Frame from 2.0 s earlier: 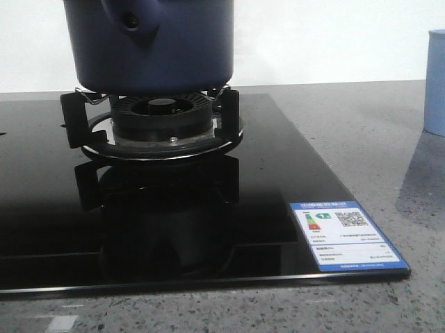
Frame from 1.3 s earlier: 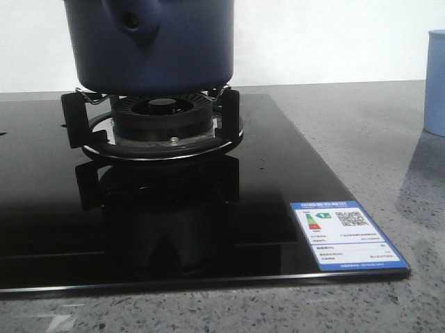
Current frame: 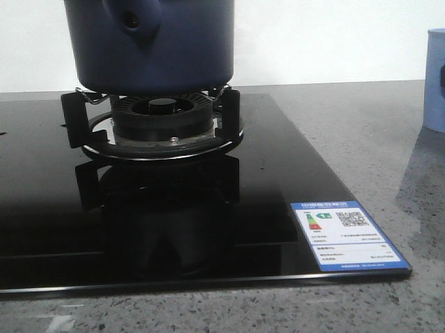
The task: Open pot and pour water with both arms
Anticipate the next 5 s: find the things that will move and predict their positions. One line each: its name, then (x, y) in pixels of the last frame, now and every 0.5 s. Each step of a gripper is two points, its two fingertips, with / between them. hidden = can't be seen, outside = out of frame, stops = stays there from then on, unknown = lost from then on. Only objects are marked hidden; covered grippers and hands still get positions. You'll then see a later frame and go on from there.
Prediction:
light blue ribbed cup: (435, 81) (434, 79) (433, 79) (434, 46) hidden hidden hidden hidden hidden hidden hidden
right gripper: (442, 76)/(444, 72) (421, 85)/(441, 76) (412, 87)/(435, 78) (412, 53)/(436, 47) outside outside outside outside outside outside outside

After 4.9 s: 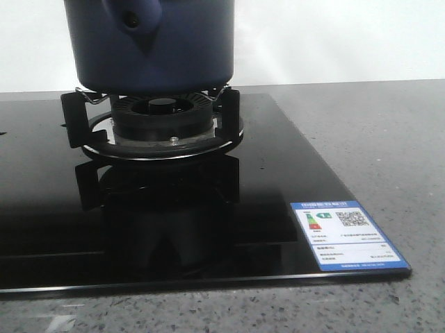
light blue ribbed cup: hidden hidden hidden (434, 42) (424, 69) (423, 76) (424, 78) stops
right gripper: outside outside outside (416, 42)/(437, 39) (398, 78)/(424, 70) (394, 83)/(422, 75) (401, 81)/(428, 74) (415, 84)/(439, 76) (444, 85)/(444, 78) outside outside

